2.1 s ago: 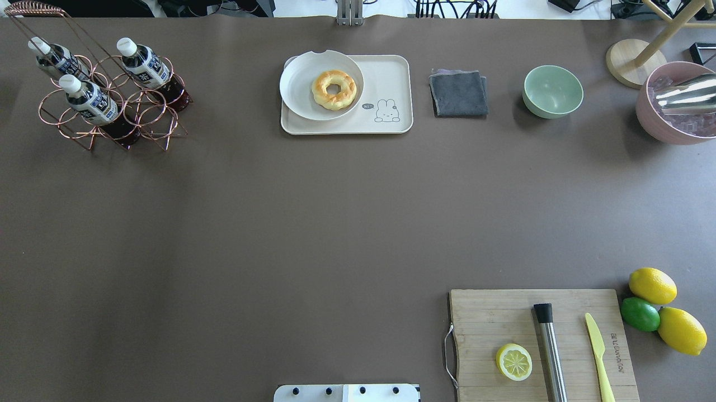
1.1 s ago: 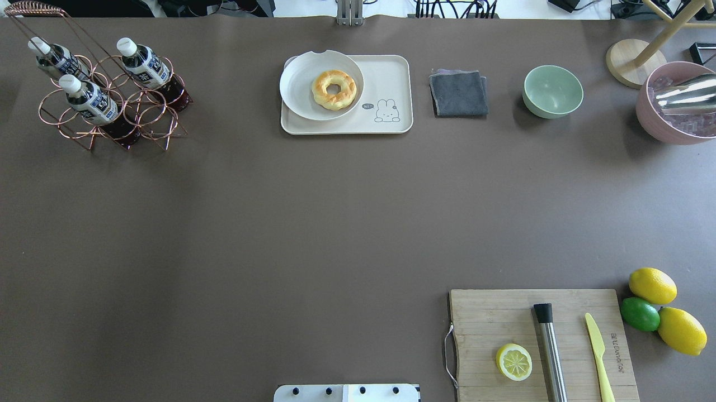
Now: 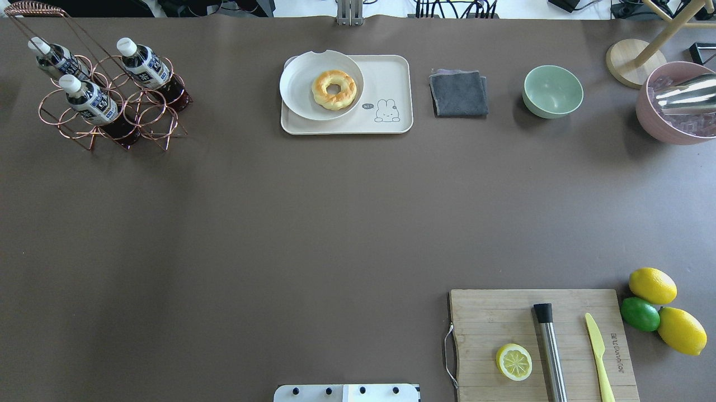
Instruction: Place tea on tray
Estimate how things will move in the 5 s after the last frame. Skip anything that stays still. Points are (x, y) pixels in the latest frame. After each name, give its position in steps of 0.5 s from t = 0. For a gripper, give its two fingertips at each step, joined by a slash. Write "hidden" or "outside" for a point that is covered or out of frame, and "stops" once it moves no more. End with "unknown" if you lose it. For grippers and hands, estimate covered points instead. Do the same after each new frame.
tea bottle with white cap: (101, 112) (101, 112) (101, 112) (101, 112) (101, 112) (101, 112) (101, 112) (101, 111) (99, 108) (86, 96) (85, 90)
robot's left gripper: outside outside outside (20, 83)/(62, 91) (46, 82)/(84, 87) (54, 83)/(84, 88) (59, 83)/(87, 87) (64, 83)/(87, 86) (64, 80)/(80, 83) (31, 57)/(49, 61) outside/(2, 26)

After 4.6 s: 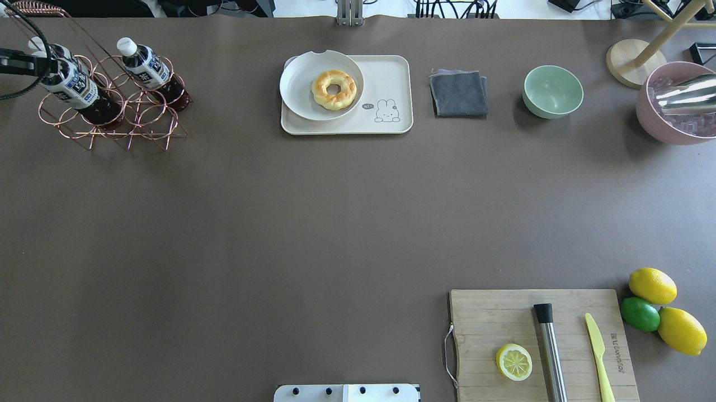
tea bottle with white cap: (82, 92) (86, 90) (91, 88) (195, 123) (299, 169) (336, 194) (351, 204) stops
robot's left gripper: (15, 49)/(34, 53) outside (47, 42)/(65, 48) (187, 87)/(204, 95) (292, 143)/(308, 152) (334, 172)/(349, 181) (346, 176)/(362, 185) (336, 171)/(368, 190) (311, 155)/(358, 180) (178, 107)/(224, 119) outside/(32, 111)

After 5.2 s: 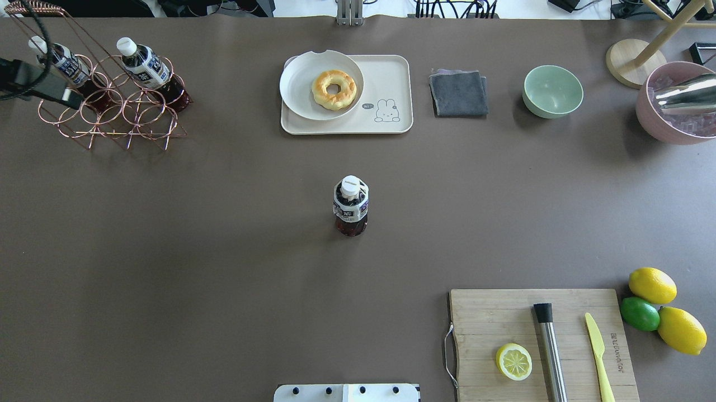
tea bottle with white cap: (351, 207) (351, 207) (351, 207) (351, 207) (351, 207) (351, 207) (351, 207) (351, 207) (351, 205) (341, 184) (351, 155)
robot's right gripper: outside (650, 105)/(691, 97) (454, 119)/(503, 119) (351, 147)/(405, 149) (328, 165)/(380, 167) (334, 175)/(380, 176) (333, 180)/(374, 182) (331, 187)/(370, 188) (337, 187)/(359, 188) (333, 153)/(352, 154) (372, 66)/(391, 67)

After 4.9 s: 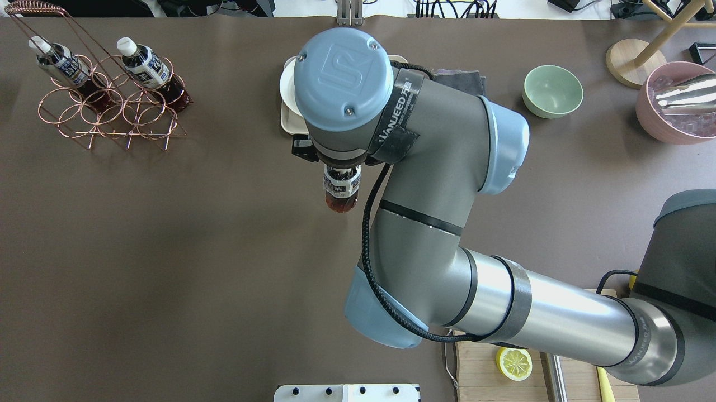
tea bottle with white cap: (342, 179) (383, 67) (392, 61) (399, 61) (393, 67) (386, 71) stops
robot's right gripper: (364, 86)/(383, 87) (384, 15)/(402, 16) (396, 20)/(412, 21) (392, 32)/(407, 34) (386, 40)/(401, 42) (380, 38)/(401, 41) (367, 20)/(413, 25) (448, 48)/(497, 48) (575, 108)/(623, 98) outside outside

